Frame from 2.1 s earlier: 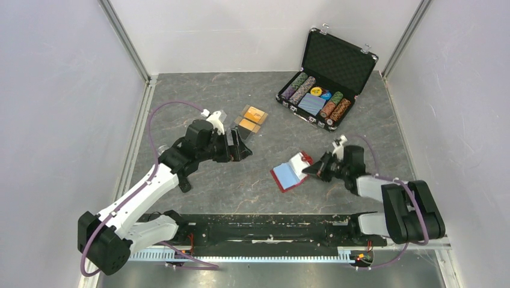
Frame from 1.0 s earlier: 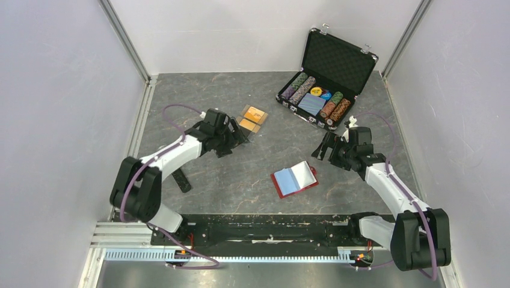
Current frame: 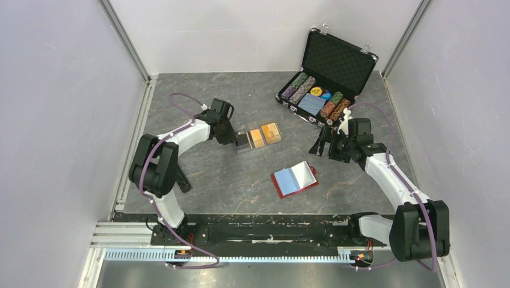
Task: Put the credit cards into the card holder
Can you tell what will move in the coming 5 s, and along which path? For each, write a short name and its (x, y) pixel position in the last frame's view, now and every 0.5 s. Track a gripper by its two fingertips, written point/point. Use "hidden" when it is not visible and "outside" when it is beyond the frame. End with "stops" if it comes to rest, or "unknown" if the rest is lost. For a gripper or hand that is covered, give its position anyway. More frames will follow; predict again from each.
clear plastic card tray: (258, 137) (246, 150) (244, 157) (243, 163) (245, 163) stops
orange credit card: (271, 132) (261, 148) (260, 156) (260, 163) (262, 162) stops
robot's left gripper: (233, 140)/(235, 139) (221, 152)/(223, 152) (213, 154)/(229, 153) (240, 161)/(252, 158) (256, 167)/(257, 167) (257, 164)/(260, 164) (258, 166)/(258, 166) (259, 166)/(259, 166) (263, 161)/(263, 161) (258, 163)/(264, 163) (259, 165)/(262, 165)
robot's right gripper: (310, 151)/(329, 156) (295, 154)/(313, 156) (279, 157)/(296, 156) (270, 159)/(281, 160) (266, 166)/(278, 166) (266, 169)/(278, 169) stops

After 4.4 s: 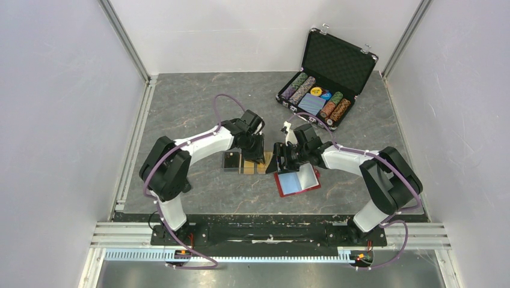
robot's right gripper: (267, 172)/(277, 172) (267, 172)/(277, 172) (267, 172)/(277, 172) (267, 172)/(278, 172) (267, 173)/(278, 173) (267, 173)/(278, 173) (270, 176)/(276, 176) (270, 176)/(276, 176) (269, 174)/(275, 174) (269, 174)/(275, 174) (271, 155)/(277, 154)

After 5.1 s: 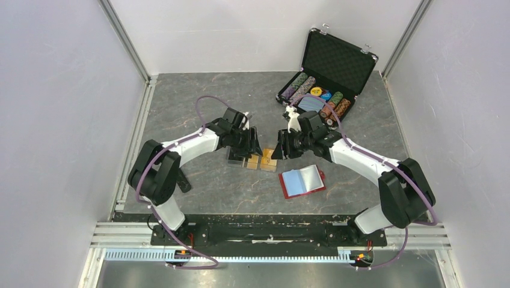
robot's left gripper: (252, 157)/(263, 155) (266, 158)/(268, 158) (267, 157)/(269, 157) (266, 160)/(270, 161) (266, 160)/(271, 161) (266, 161)/(270, 162) (266, 160)/(268, 160) (266, 160)/(270, 161) (266, 161)/(268, 161) (266, 160)/(266, 160) (275, 155)/(275, 155)

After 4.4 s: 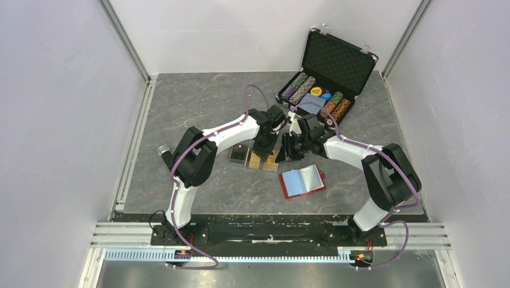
orange credit card: (272, 157) (272, 156) (272, 155) (272, 135) (281, 132) (281, 135) (290, 143) (304, 163) (307, 175) (304, 179) (303, 180)
robot's left gripper: (266, 161)/(266, 161) (274, 155)/(274, 155) (275, 159)/(275, 159) (271, 140)/(271, 140) (281, 136)/(281, 136) (280, 139)/(282, 138) (276, 147)/(280, 146) (279, 177)/(284, 178) (279, 188)/(283, 189) (280, 192)/(282, 192) (276, 192)/(277, 192)
robot's right gripper: (276, 161)/(279, 161) (276, 161)/(279, 161) (276, 161)/(279, 161) (282, 139)/(295, 139) (283, 136)/(288, 136) (284, 133)/(284, 133) (292, 140)/(292, 140) (306, 160)/(306, 160) (308, 172)/(308, 172) (305, 177)/(305, 177) (304, 177)/(304, 177)

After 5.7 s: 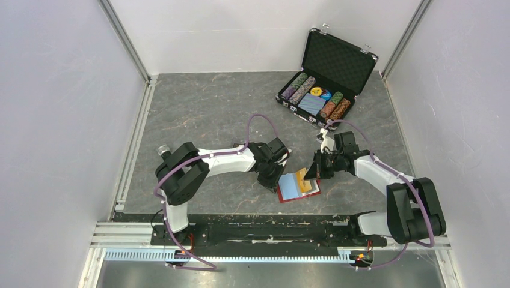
red card holder: (299, 185) (298, 186) (298, 186) (298, 186) (298, 186) (298, 186) (298, 186) (299, 187) (304, 186) (311, 185) (309, 186)
orange credit card: (304, 180) (302, 182) (302, 181) (301, 183) (300, 183) (298, 184) (292, 186) (293, 187) (299, 187) (307, 186) (304, 187)
robot's left gripper: (275, 191)/(275, 191) (276, 192)/(276, 192) (276, 192)/(276, 192) (276, 192)/(276, 192) (276, 192)/(276, 192) (276, 192)/(276, 192) (276, 192)/(276, 192) (276, 193)/(276, 193) (278, 193)/(278, 193) (279, 193)/(279, 193) (274, 175)/(274, 175)
robot's right gripper: (305, 177)/(305, 177) (304, 180)/(304, 180) (304, 176)/(304, 176) (302, 181)/(302, 181) (301, 181)/(301, 181) (299, 181)/(299, 181) (294, 183)/(294, 183) (290, 184)/(295, 185) (289, 182)/(302, 182) (298, 184)/(310, 182) (297, 185)/(309, 183)

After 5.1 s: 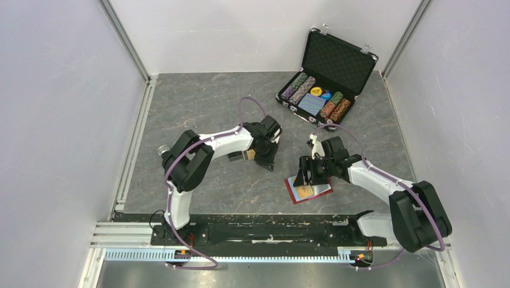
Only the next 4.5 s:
red card holder: (308, 186) (304, 186) (302, 186) (304, 186) (307, 186) (304, 187) (298, 188) (293, 189) stops
orange credit card: (304, 188) (297, 188) (293, 188) (296, 188) (299, 188) (296, 187) (289, 187) stops
robot's left gripper: (272, 169)/(272, 169) (275, 182)/(275, 182) (280, 189)/(280, 189) (280, 188)/(280, 188) (282, 187)/(282, 187) (282, 177)/(284, 178) (281, 172)/(284, 172) (280, 175)/(285, 175) (279, 179)/(283, 179) (281, 180)/(283, 180)
robot's right gripper: (294, 185)/(306, 184) (284, 182)/(297, 183) (283, 182)/(297, 183) (287, 185)/(298, 185) (291, 184)/(308, 179) (298, 184)/(311, 181) (291, 190)/(298, 191) (291, 185)/(297, 184) (294, 191)/(296, 191) (294, 191)/(294, 191)

